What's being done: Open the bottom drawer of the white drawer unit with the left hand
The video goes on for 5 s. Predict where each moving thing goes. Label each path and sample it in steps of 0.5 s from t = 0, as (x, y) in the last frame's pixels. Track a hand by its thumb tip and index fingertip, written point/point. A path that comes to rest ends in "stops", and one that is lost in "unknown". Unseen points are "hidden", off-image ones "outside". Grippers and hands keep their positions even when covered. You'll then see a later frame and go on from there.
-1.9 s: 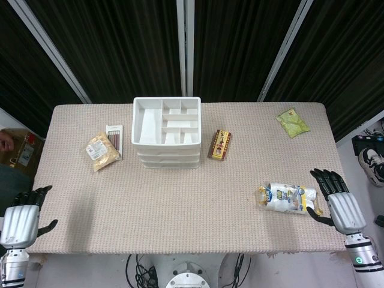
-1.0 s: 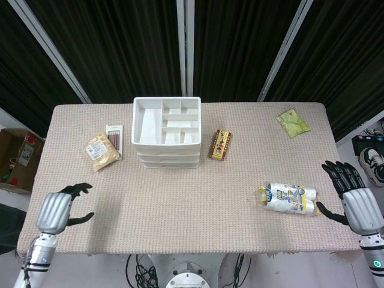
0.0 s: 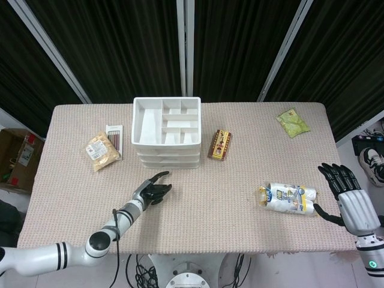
clear plastic bottom drawer: (171, 155) (171, 155) (171, 155) (171, 157) (172, 163) (172, 164) (172, 164) (172, 163) (172, 171) (172, 180) (173, 182)
left robot hand: (171, 185)/(168, 172) (174, 177)/(172, 167) (172, 170)/(173, 165) (171, 174)/(173, 167) (172, 181)/(174, 176) (171, 197)/(170, 182) (162, 186)/(164, 167) (161, 186)/(165, 168) (162, 197)/(167, 183) (161, 208)/(167, 195) (164, 205)/(173, 188)
right robot hand: (314, 205)/(319, 167) (316, 205)/(321, 167) (317, 205)/(323, 167) (317, 205)/(322, 167) (317, 206)/(322, 169) (317, 206)/(322, 169) (319, 207)/(325, 170) (320, 208)/(327, 170) (320, 208)/(326, 170) (320, 208)/(327, 171) (324, 209)/(331, 172)

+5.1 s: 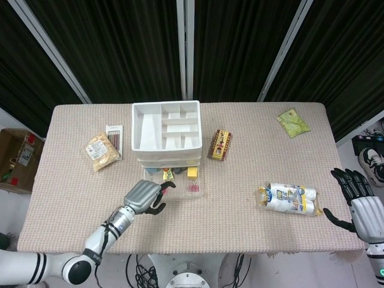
yellow cube: (192, 173) (192, 173) (192, 173) (191, 175) (187, 183) (187, 183) (189, 182) (189, 182) (185, 180) (178, 203) (188, 212)
left robot hand: (164, 204)/(175, 187) (175, 190)/(187, 176) (180, 184)/(192, 170) (180, 188)/(192, 174) (171, 195)/(182, 184) (175, 187)/(186, 171) (179, 191)/(192, 174) (182, 190)/(194, 172) (181, 186)/(191, 170) (174, 209)/(186, 194) (168, 217)/(187, 196)
right robot hand: (324, 209)/(331, 172) (325, 210)/(333, 172) (327, 210)/(334, 172) (327, 210)/(335, 173) (327, 211)/(334, 174) (328, 212)/(337, 175) (329, 212)/(337, 174) (330, 212)/(339, 174) (329, 211)/(337, 174) (326, 213)/(332, 175) (327, 214)/(335, 177)

